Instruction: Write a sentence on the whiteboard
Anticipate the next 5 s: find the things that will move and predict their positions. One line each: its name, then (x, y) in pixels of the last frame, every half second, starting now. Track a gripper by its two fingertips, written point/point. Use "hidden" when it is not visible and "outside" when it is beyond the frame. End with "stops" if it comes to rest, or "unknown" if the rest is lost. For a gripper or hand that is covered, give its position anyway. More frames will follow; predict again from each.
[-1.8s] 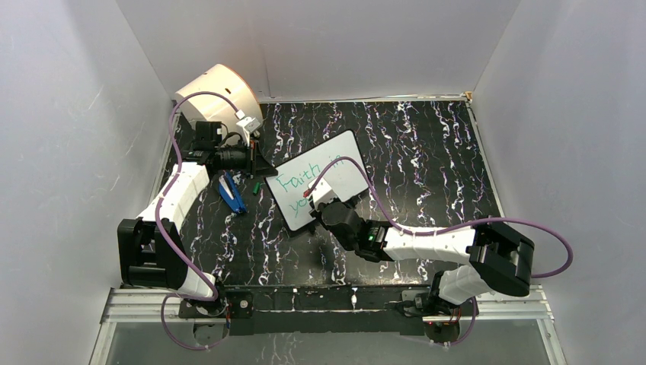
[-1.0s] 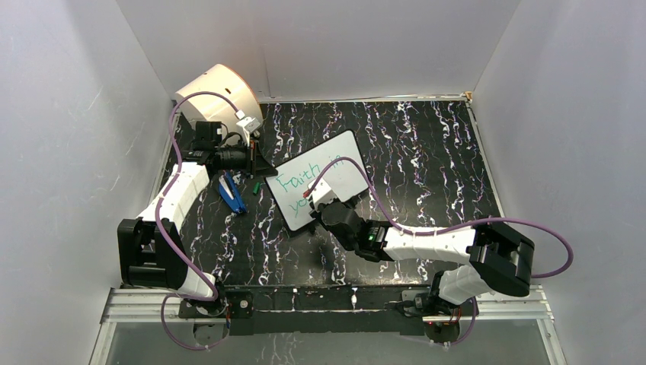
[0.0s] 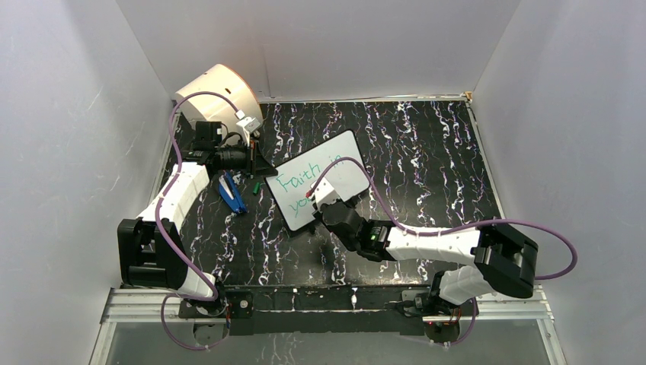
green-ink marker: (318, 204) (319, 202) (319, 201) (319, 201) (320, 201) (320, 202) (320, 201) (320, 198) (323, 195) (329, 191) (336, 188)
robot's right gripper: (324, 205)/(325, 203) (324, 200)/(326, 199) (322, 199)/(323, 198) (322, 199)/(324, 198) (325, 203)/(327, 202) (326, 204)/(327, 203) (325, 203)/(327, 202) (324, 199)/(326, 197) (325, 195)/(327, 194) (328, 190)/(330, 189) (336, 189)/(337, 188)

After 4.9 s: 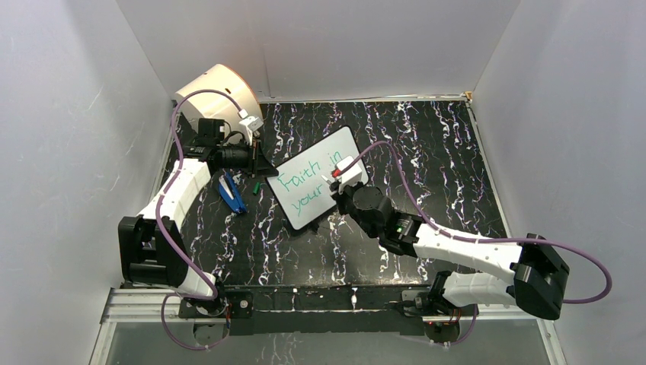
small whiteboard: (319, 177) (319, 177) (315, 176) (311, 175) (308, 173) (308, 173) (307, 174) (305, 179) stops
robot's left gripper: (277, 172)/(278, 172) (276, 171)/(276, 172) (268, 167)/(270, 168) (262, 163)/(266, 165) (272, 145)/(279, 148) (295, 149)/(301, 152) (301, 152)/(302, 152) stops

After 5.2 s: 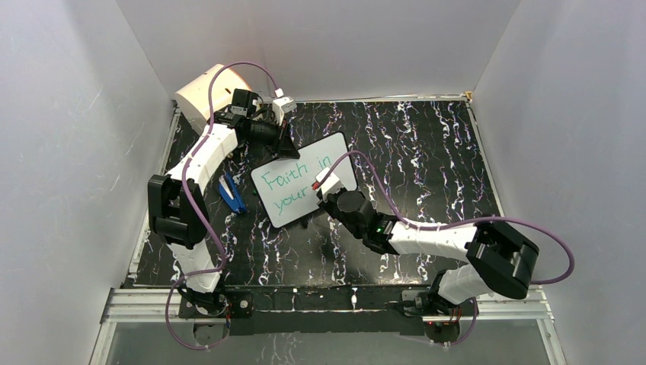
robot's right gripper: (323, 191)/(324, 189) (323, 189)/(325, 187) (323, 190)/(325, 188) (325, 192)/(326, 191) (325, 193)/(327, 191) (325, 193)/(326, 192) (326, 197)/(328, 195) (327, 203)/(328, 201) (325, 204)/(326, 202) (322, 198)/(324, 197) (328, 193)/(330, 191)

